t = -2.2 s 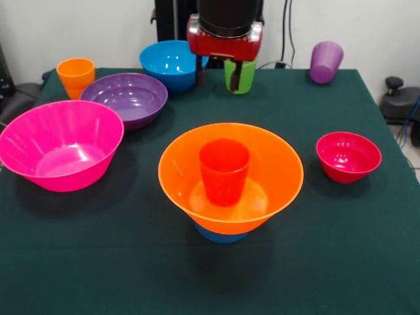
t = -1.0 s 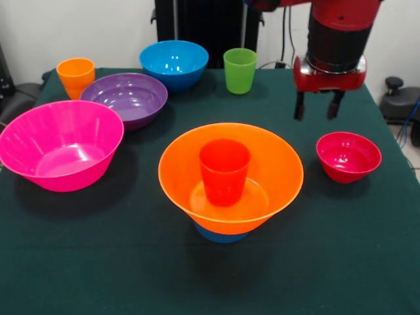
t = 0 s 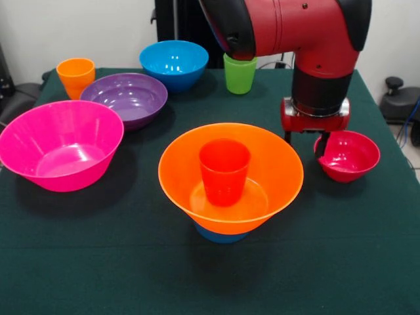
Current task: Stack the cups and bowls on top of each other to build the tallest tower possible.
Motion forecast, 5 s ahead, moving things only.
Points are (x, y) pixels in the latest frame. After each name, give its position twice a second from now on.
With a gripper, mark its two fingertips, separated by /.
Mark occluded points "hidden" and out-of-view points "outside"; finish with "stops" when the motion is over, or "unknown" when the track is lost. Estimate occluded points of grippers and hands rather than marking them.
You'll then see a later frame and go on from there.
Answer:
small red bowl: (346, 156) (347, 156) (349, 156) (357, 156) (364, 157) (365, 157) (365, 157) (365, 157) (360, 155) (343, 148) (339, 148)
gripper: (317, 158)/(294, 158) (315, 159)/(291, 158) (319, 157)/(295, 156) (323, 151)/(300, 150) (329, 149)/(306, 148) (347, 139)/(323, 138) (351, 137)/(326, 136) (349, 144)/(326, 143) (340, 156)/(318, 155) (327, 162)/(305, 160) (332, 160)/(310, 158)

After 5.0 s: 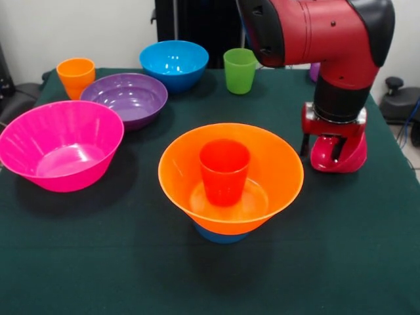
small red bowl: (339, 148) (368, 154) (366, 155) (366, 155) (365, 155) (364, 155) (360, 153) (373, 155) (374, 157) (381, 127) (380, 99)
gripper: (332, 160)/(310, 158) (350, 144)/(327, 142) (351, 138)/(328, 136) (344, 149)/(321, 147) (341, 152)/(318, 150) (343, 156)/(320, 154) (343, 163)/(321, 162) (347, 163)/(346, 163) (348, 162)/(348, 162) (353, 133)/(353, 133) (353, 102)/(353, 102)

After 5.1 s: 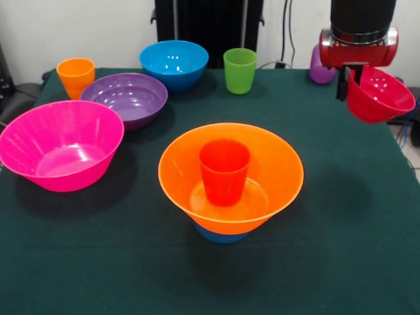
small red bowl: (379, 94) (364, 107) (335, 129) (292, 145) (243, 154) (275, 152) (303, 131) (287, 122) (260, 120) (235, 122) (215, 118)
gripper: (350, 101)/(350, 101) (333, 113)/(333, 113) (298, 139)/(298, 139) (236, 154)/(236, 154) (211, 163)/(211, 163) (245, 162)/(245, 162) (272, 145)/(272, 145) (259, 136)/(259, 136) (236, 137)/(236, 137) (215, 139)/(215, 139) (195, 135)/(195, 135)

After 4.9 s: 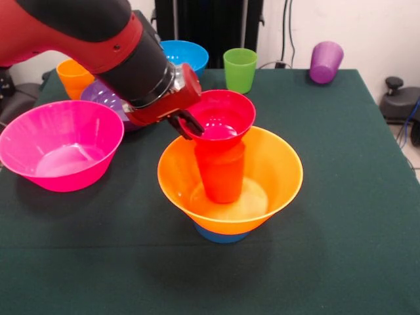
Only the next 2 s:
small red bowl: (217, 121) (211, 108) (220, 83) (223, 92) (224, 94)
gripper: (200, 137)/(200, 137) (192, 125)/(192, 125) (199, 101)/(199, 101) (203, 105)/(203, 105) (203, 109)/(203, 109)

